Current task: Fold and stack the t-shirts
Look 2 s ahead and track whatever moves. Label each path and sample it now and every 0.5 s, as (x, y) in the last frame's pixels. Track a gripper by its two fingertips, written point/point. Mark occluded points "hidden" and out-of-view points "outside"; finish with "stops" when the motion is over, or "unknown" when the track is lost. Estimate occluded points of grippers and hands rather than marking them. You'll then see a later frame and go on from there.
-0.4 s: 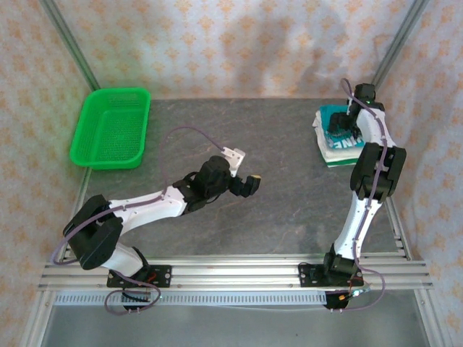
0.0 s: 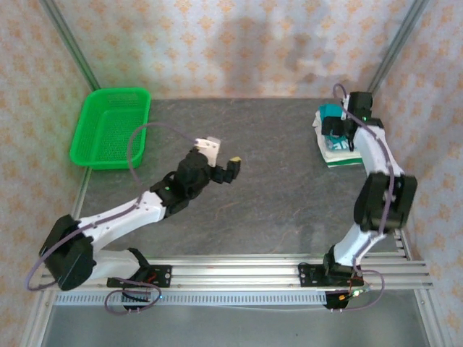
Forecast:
robot's left gripper: (211, 149)/(237, 158) (143, 158)/(172, 160) (130, 170)/(157, 168) (140, 164)/(165, 162) (141, 163)/(166, 162)
robot's right gripper: (329, 128)/(355, 129) (322, 164)/(348, 171) (322, 164)/(344, 173) (317, 161)/(339, 169) (316, 157)/(339, 164)

